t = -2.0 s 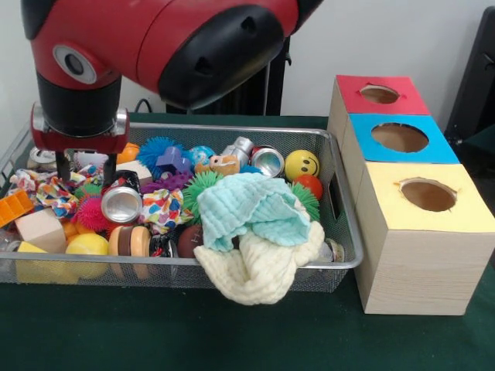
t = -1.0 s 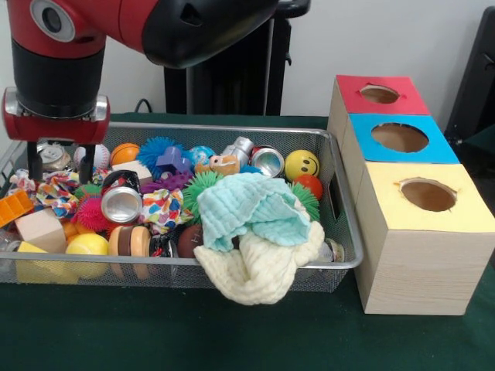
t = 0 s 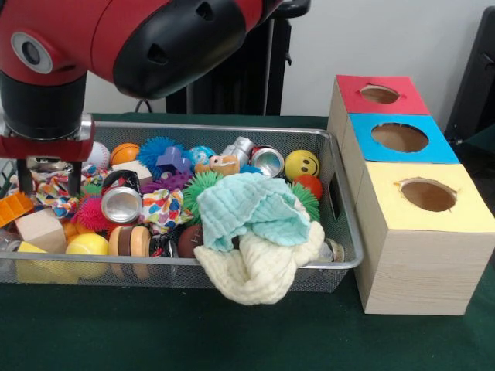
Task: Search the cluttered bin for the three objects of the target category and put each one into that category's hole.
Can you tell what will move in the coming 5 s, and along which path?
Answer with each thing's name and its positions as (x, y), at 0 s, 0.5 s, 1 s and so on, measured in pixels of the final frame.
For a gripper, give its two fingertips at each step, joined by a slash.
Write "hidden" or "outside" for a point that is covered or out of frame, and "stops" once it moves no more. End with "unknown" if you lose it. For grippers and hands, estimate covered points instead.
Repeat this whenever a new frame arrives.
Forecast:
gripper: (62, 193)/(27, 193) (49, 208)/(15, 208) (45, 220)/(12, 223) (61, 226)/(29, 233) (48, 219)/(16, 226) (39, 227)/(6, 236) (42, 230)/(10, 239) (32, 224)/(0, 232) (23, 220)/outside (13, 233)/outside (9, 237)/outside

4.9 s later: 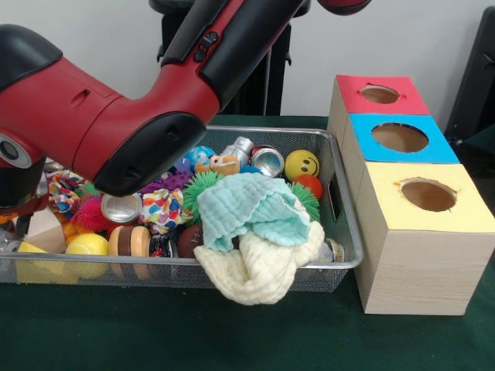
wooden cube: (40, 230) (40, 230) (41, 230) (42, 230) (43, 229) (49, 228) (52, 230) (53, 230) (53, 230) (51, 231) (48, 229)
gripper: (9, 237)/outside (9, 237)/outside (8, 237)/outside (5, 236)/outside (10, 234)/outside (22, 234)/outside (42, 240)/(13, 253) (42, 239)/(13, 253) (41, 238)/(12, 252) (37, 239)/(6, 251) (18, 234)/outside

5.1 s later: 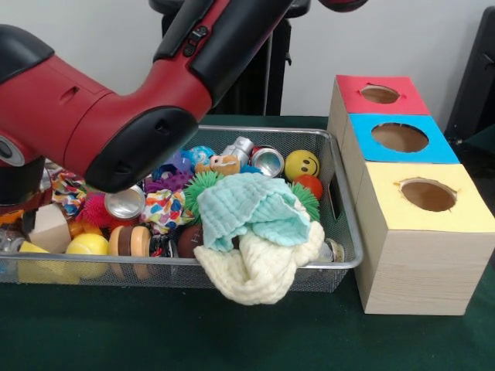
gripper: (17, 233)/outside (24, 233)/outside (45, 233)/(15, 245) (62, 228)/(34, 241) (62, 227)/(34, 239) (60, 228)/(32, 240) (52, 224)/(23, 235) (17, 189)/outside (0, 182)/outside (18, 197)/outside (13, 204)/outside

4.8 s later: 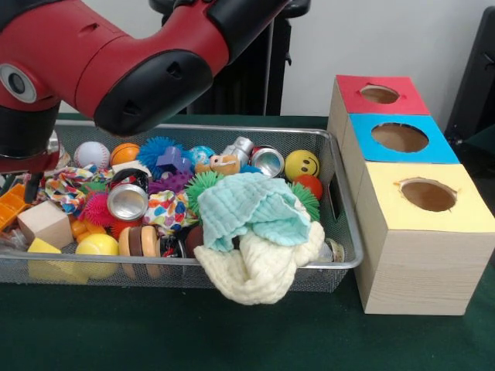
wooden cube: (46, 226) (46, 226) (46, 226) (48, 225) (48, 225) (48, 225) (49, 225) (59, 224) (56, 227) (53, 229) (51, 228)
orange toy brick: (9, 209) (9, 209) (7, 209) (5, 213) (2, 217) (1, 219) (1, 217) (3, 220) stops
gripper: (17, 203)/outside (2, 211)/outside (5, 216)/outside (13, 223)/outside (2, 237)/outside outside (5, 237)/outside (34, 226)/(2, 234) (46, 230)/(14, 239) (55, 236)/(24, 246) (52, 234)/(22, 243)

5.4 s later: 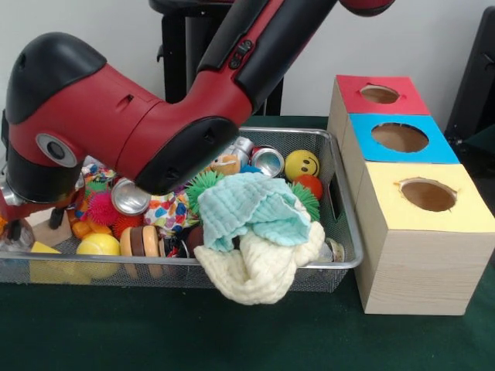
wooden cube: (48, 226) (48, 226) (48, 226) (48, 225) (49, 224) (49, 224) (59, 213) (60, 215) (60, 216) (59, 215) (53, 211)
orange toy brick: (0, 221) (0, 221) (0, 221) (0, 217) (0, 213) (0, 211) (6, 198) (7, 196) stops
clear plastic bottle: (12, 244) (12, 244) (12, 245) (12, 247) (14, 247) (14, 247) (20, 233) (23, 234) (23, 235) (20, 234) hidden
gripper: (44, 229)/(15, 239) (42, 229)/(13, 239) (39, 232)/(9, 242) (37, 234)/(7, 244) (29, 255)/outside (29, 254)/outside (38, 228)/(9, 238) (40, 236)/(12, 247) (42, 241)/(14, 253) (41, 239)/(13, 251) (26, 225)/outside

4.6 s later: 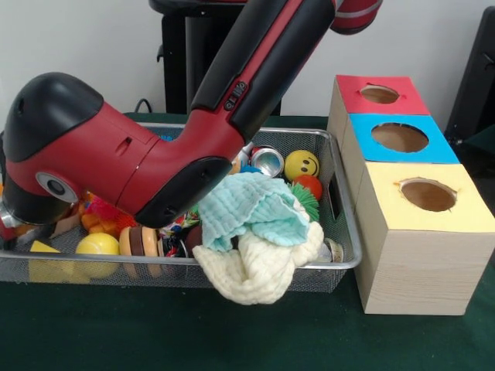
orange toy brick: (8, 196) (9, 195) (9, 195) (10, 193) (12, 185) (16, 171) (18, 162) stops
gripper: (39, 238)/(11, 250) (23, 222)/outside (21, 221)/outside (21, 220)/outside (3, 197)/outside (11, 146)/outside (29, 124)/outside (53, 107)/(22, 112) (82, 76)/(51, 79) (105, 40)/(74, 41) (132, 1)/(99, 1)

